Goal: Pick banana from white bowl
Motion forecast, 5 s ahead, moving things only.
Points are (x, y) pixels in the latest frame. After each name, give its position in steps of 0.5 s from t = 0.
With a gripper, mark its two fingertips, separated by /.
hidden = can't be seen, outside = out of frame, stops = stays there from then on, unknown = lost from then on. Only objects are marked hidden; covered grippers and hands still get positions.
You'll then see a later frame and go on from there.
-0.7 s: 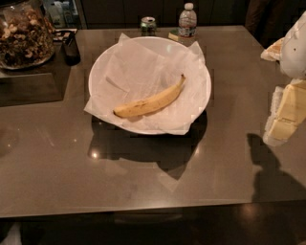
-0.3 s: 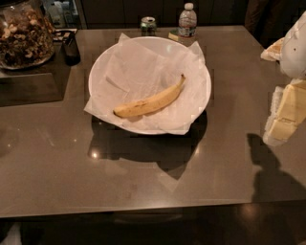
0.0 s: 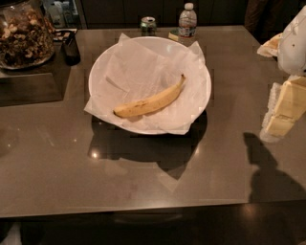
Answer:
robot gripper: (258, 52)/(267, 139) (222, 42)/(241, 126) (192, 41)/(218, 121) (166, 43)/(197, 121) (157, 43)/(190, 116) (152, 44)/(185, 109) (136, 52)/(172, 105) (135, 56)/(165, 105) (134, 67)/(155, 102) (135, 76)/(149, 103) (134, 80)/(149, 109)

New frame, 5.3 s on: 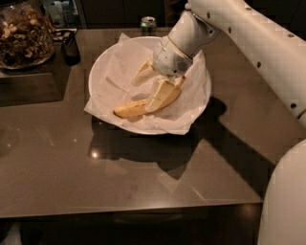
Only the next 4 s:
yellow banana: (152, 102) (152, 102) (152, 102) (151, 102) (150, 101) (155, 94) (161, 88) (163, 89) (165, 93)
robot gripper: (133, 84)/(149, 111) (133, 88)/(148, 114) (131, 92)/(146, 117) (133, 95)/(145, 114) (135, 98)/(143, 111) (139, 87)/(148, 102) (143, 76)/(152, 93) (149, 73)/(157, 93) (157, 73)/(164, 98)

